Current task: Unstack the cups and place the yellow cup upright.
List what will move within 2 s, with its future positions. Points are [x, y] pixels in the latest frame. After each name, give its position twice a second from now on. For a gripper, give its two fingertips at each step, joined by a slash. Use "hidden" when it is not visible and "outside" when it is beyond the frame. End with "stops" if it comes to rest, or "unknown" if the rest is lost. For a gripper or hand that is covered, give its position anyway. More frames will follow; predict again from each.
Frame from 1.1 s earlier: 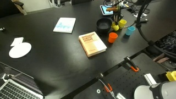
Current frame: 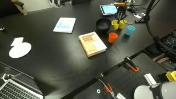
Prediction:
yellow cup: [115, 25] [116, 28] [117, 29] stops
gripper: [119, 24]/[118, 24] [120, 27]/[120, 27] [121, 28]/[120, 28] [124, 28]/[118, 26] [127, 21]/[118, 19]

